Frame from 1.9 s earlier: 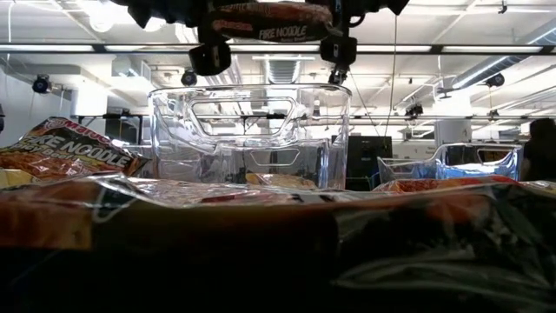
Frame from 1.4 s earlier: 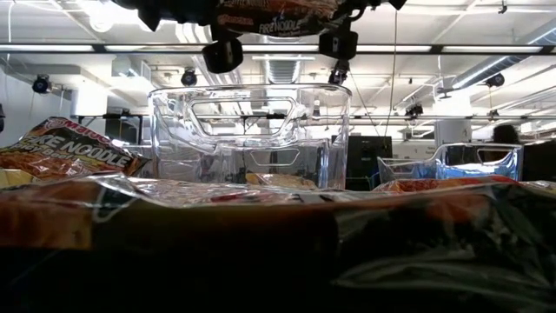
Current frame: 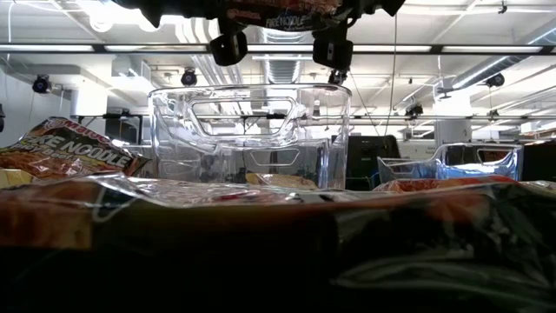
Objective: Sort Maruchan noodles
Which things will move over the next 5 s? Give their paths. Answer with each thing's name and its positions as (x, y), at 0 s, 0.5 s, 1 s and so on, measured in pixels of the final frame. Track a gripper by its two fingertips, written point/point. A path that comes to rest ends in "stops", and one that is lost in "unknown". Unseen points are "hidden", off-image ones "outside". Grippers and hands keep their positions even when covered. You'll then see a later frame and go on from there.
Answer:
black Fire Noodle packet: (282, 8) (292, 15) (320, 37) (364, 78) (392, 112) (395, 134) (398, 156) (397, 169) (397, 176) stops
clear plastic bin with handles: (451, 170) (451, 170) (451, 170) (451, 170) (449, 170) (444, 170) (440, 170) (435, 170) (430, 170) stops
robot's left gripper: (278, 5)/outside (279, 11)/outside (272, 33)/(271, 6) (263, 55)/(263, 33) (257, 64)/(257, 45) (259, 58)/(260, 40) (259, 60)/(260, 42) (258, 60)/(260, 42) (258, 60)/(260, 42) (254, 75)/(258, 57) (253, 127)/(260, 110)
robot's right gripper: (299, 2)/(298, 30) (305, 14)/(305, 30) (330, 36)/(331, 48) (383, 96)/(380, 98) (411, 118)/(408, 118) (421, 147)/(419, 147) (401, 163)/(398, 163) (398, 174)/(395, 174) (406, 166)/(401, 164) (381, 139)/(384, 138) (324, 108)/(330, 117)

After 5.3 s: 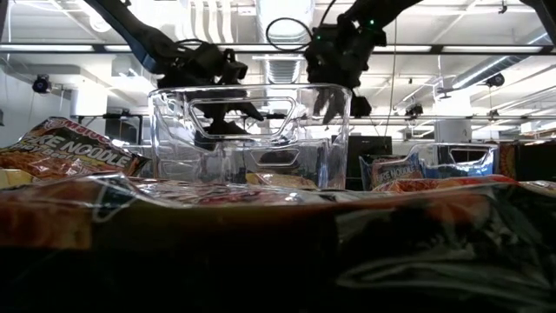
yellow Maruchan ramen packet: (281, 183) (281, 183) (281, 183) (281, 183) (281, 183) (281, 183) (280, 182) (282, 179) (283, 178) (284, 176) (287, 172)
robot's left gripper: (254, 138)/(261, 122) (248, 143)/(255, 128) (250, 161)/(258, 148) (259, 167)/(267, 154) (261, 175)/(270, 163) (260, 181)/(269, 169) (261, 181)/(270, 168) (266, 176)/(274, 162) (271, 180)/(280, 166) (274, 180)/(282, 167) (275, 175)/(281, 165)
robot's right gripper: (317, 121)/(324, 130) (302, 163)/(311, 170) (307, 179)/(318, 185) (310, 188)/(321, 194) (320, 197)/(331, 202) (317, 194)/(328, 199) (314, 197)/(324, 202) (314, 209)/(323, 213) (314, 210)/(322, 213) (309, 207)/(317, 210) (308, 191)/(315, 195)

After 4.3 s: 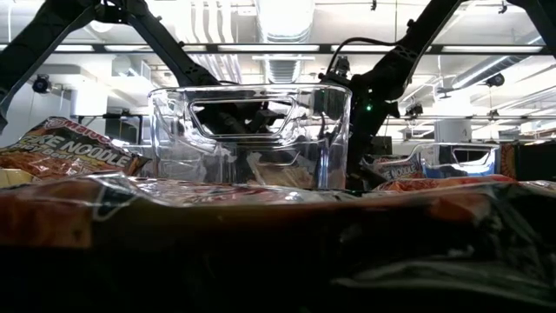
yellow Maruchan ramen packet: (283, 178) (286, 174) (289, 169) (286, 134) (285, 82) (287, 43) (291, 27) (295, 22) (295, 20) (296, 21) (301, 29)
robot's left gripper: (271, 182)/(280, 169) (274, 179)/(281, 169) (275, 164)/(280, 154) (276, 127)/(280, 117) (271, 83)/(275, 72) (278, 37)/(279, 25) (284, 31)/(284, 19) (287, 26)/(288, 13) (288, 26)/(288, 13) (287, 32)/(289, 12) (272, 53)/(274, 30)
robot's right gripper: (311, 209)/(319, 212) (308, 205)/(315, 208) (306, 151)/(313, 156) (311, 110)/(317, 116) (316, 88)/(320, 93) (311, 41)/(313, 58) (311, 27)/(312, 48) (312, 17)/(313, 35) (312, 20)/(313, 31) (313, 20)/(313, 29) (314, 30)/(314, 39)

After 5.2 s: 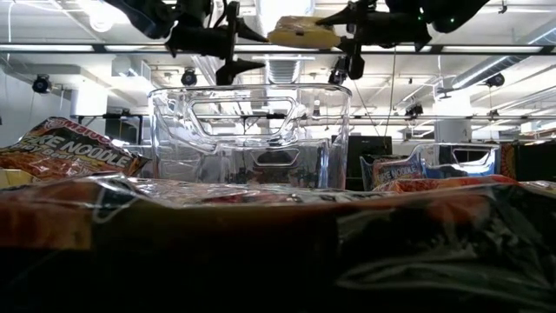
yellow Maruchan ramen packet: (304, 33) (302, 37) (300, 40) (300, 48) (306, 67) (307, 99) (293, 111) (289, 134) (284, 141) (272, 162) (269, 167)
clear plastic bin with handles: (250, 143) (250, 143) (250, 143) (250, 143) (250, 143) (250, 143) (250, 143) (260, 145) (266, 145) stops
robot's left gripper: (265, 64)/(269, 43) (261, 65)/(263, 44) (257, 58)/(256, 35) (254, 59)/(253, 37) (253, 59)/(253, 37) (249, 59)/(248, 37) (246, 59)/(245, 38) (246, 57)/(243, 34) stops
robot's right gripper: (316, 31)/(315, 42) (316, 33)/(316, 45) (307, 36)/(305, 45) (301, 45)/(301, 51) (308, 61)/(309, 68) (305, 88)/(306, 94) (290, 97)/(291, 103) (287, 121)/(288, 127) (281, 123)/(281, 129) (282, 129)/(283, 133) (317, 105)/(319, 111)

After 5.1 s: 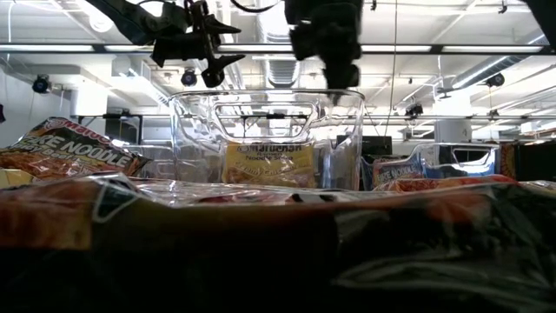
red-orange ramen packet: (446, 190) (446, 190) (446, 190) (446, 190) (446, 190) (440, 187) (430, 179) (425, 182) (421, 191) stops
robot's left gripper: (245, 55)/(241, 32) (258, 64)/(255, 40) (274, 55)/(272, 28) (281, 50)/(280, 20) (283, 52)/(283, 22) (283, 53)/(283, 23) (290, 75)/(290, 45) (297, 95)/(298, 65) stops
robot's right gripper: (332, 106)/(334, 112) (347, 99)/(354, 109) (385, 97)/(396, 113) (420, 142)/(437, 154) (429, 174)/(447, 182) (446, 200)/(468, 208) (445, 218)/(466, 225) (441, 222)/(452, 223) (402, 218)/(412, 219) (416, 154)/(427, 159) (445, 185)/(458, 188)

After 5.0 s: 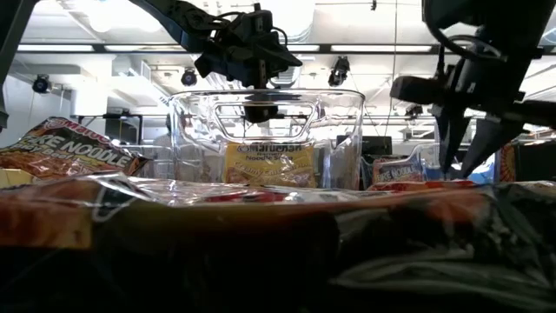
clear plastic bin with handles: (267, 145) (267, 145) (267, 145) (267, 145) (267, 145) (267, 145) (267, 145) (268, 145) (285, 147) (294, 148) (294, 148)
red-orange ramen packet: (420, 191) (400, 191) (387, 191) (383, 191) (362, 191) (351, 191) (349, 191) (339, 187) (334, 183) stops
robot's left gripper: (298, 97)/(299, 67) (299, 97)/(299, 67) (297, 100)/(298, 71) (294, 107)/(296, 80) (292, 109)/(294, 82) (286, 112)/(288, 87) (284, 115)/(286, 90) (284, 148)/(289, 124) (291, 163)/(297, 140) (299, 171)/(307, 151) (286, 179)/(293, 161)
robot's right gripper: (445, 185)/(458, 188) (396, 202)/(407, 206) (392, 162)/(403, 167) (420, 187)/(431, 189) (377, 195)/(387, 199) (352, 164)/(360, 169) (357, 187)/(366, 191) (358, 204)/(367, 207) (345, 200)/(353, 203) (340, 198)/(348, 201) (339, 198)/(347, 200)

